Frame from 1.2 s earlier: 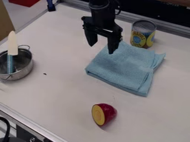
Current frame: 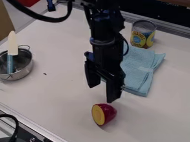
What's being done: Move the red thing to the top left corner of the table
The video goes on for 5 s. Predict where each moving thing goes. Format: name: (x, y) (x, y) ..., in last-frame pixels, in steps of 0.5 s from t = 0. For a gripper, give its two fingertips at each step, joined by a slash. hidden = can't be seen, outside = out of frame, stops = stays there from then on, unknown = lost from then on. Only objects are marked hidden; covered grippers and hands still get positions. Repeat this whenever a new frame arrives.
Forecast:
red toy fruit half with yellow face: (104, 114) (104, 114) (104, 114) (104, 114) (101, 113) (96, 87) (90, 54) (86, 43) (84, 38) (85, 36) (83, 36)
black robot gripper: (94, 86)/(112, 101) (99, 95)/(118, 111) (97, 103)/(114, 118) (95, 111)/(111, 124) (93, 111)/(108, 125) (88, 86)/(104, 97) (81, 55)/(99, 61) (77, 45)/(95, 48) (75, 40)/(93, 41) (75, 37)/(95, 38) (74, 37)/(94, 37)

